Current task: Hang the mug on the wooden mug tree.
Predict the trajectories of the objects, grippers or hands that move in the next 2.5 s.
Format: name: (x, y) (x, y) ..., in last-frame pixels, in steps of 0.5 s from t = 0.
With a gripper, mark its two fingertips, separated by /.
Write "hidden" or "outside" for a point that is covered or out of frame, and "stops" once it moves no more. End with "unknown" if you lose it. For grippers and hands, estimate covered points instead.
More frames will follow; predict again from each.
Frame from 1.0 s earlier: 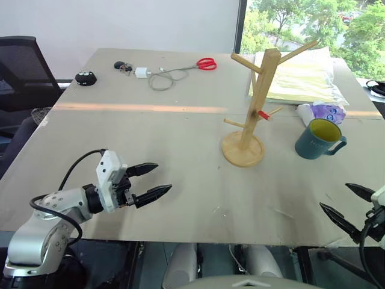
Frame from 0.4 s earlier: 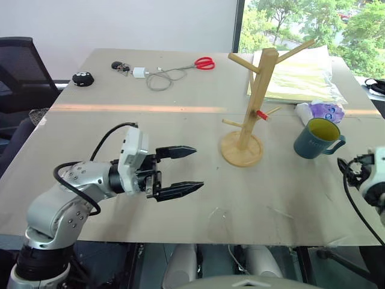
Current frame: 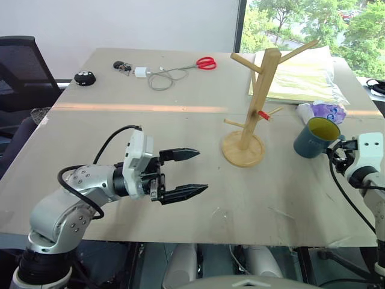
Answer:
teal mug with yellow-green interior: (317, 137) (316, 137) (309, 141) (262, 143) (247, 138) (258, 138)
left gripper: (200, 153)/(208, 186) (197, 154)/(206, 188) (182, 138)/(194, 169) (167, 139)/(176, 170) (171, 140)/(183, 169) (165, 150)/(178, 175)
right gripper: (333, 143)/(327, 150) (330, 141)/(327, 147) (330, 137)/(326, 143) (284, 129)/(281, 135) (260, 122)/(258, 127) (304, 147)/(288, 165)

